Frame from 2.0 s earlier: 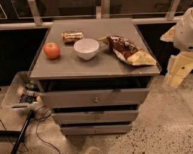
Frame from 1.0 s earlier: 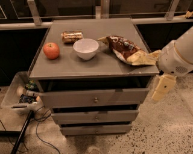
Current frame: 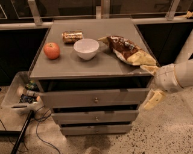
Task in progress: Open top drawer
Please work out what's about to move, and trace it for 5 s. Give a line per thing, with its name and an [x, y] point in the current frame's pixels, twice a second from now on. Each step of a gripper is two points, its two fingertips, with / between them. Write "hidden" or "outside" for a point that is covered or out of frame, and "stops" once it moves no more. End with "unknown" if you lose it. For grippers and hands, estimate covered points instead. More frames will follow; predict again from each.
robot gripper: [141, 66]/[144, 109] [138, 77]/[143, 122] [134, 87]/[139, 132] [128, 89]/[130, 131] [124, 88]/[124, 127] [123, 85]/[120, 121] [122, 84]/[117, 119] [122, 85]/[117, 117] [121, 85]/[115, 109] [121, 86]/[117, 102] [120, 88]/[118, 99]

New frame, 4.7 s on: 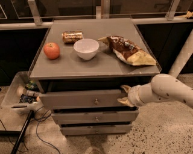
robot gripper: [121, 87]/[118, 100] [120, 89]/[117, 99] [118, 92]/[117, 98] [117, 95]/[116, 100] [116, 97]/[116, 100] [116, 96]/[115, 105] [116, 95]/[115, 110] [120, 86]/[116, 119] [120, 87]/[115, 122] [119, 88]/[115, 124] [119, 89]/[114, 126]

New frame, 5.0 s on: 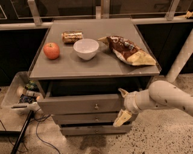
gray wooden drawer: [94, 97] [94, 98] [94, 98] [94, 99] [94, 100] [94, 100] [94, 100] [94, 100] [94, 100] [94, 102] [94, 104]
robot gripper: [119, 89]/[114, 126] [118, 91]/[115, 118] [118, 93]/[115, 110] [117, 95]/[116, 106] [118, 96]/[115, 107] [118, 96]/[115, 107] [117, 96]/[115, 111] [117, 96]/[114, 115] [117, 96]/[113, 116] [118, 99]/[116, 114] [118, 105]/[117, 116]

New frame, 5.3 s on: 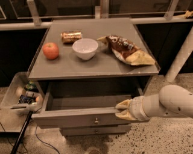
gray wooden drawer: [93, 105] [94, 104] [94, 104] [94, 104] [94, 104] [94, 104] [94, 106] [94, 107] [94, 108] [93, 110] [94, 110]
robot gripper: [115, 107]/[115, 114] [116, 106]/[116, 113] [116, 106]/[116, 113] [116, 105]/[115, 120] [117, 101]/[115, 125] [119, 106]/[118, 119] [120, 109]/[120, 118] [120, 112]/[120, 120] [121, 114]/[120, 122] [121, 118]/[121, 126] [122, 119]/[121, 126]

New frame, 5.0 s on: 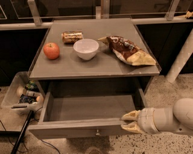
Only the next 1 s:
robot gripper: [122, 119]/[121, 126] [123, 115]/[123, 131] [126, 104]/[127, 145]

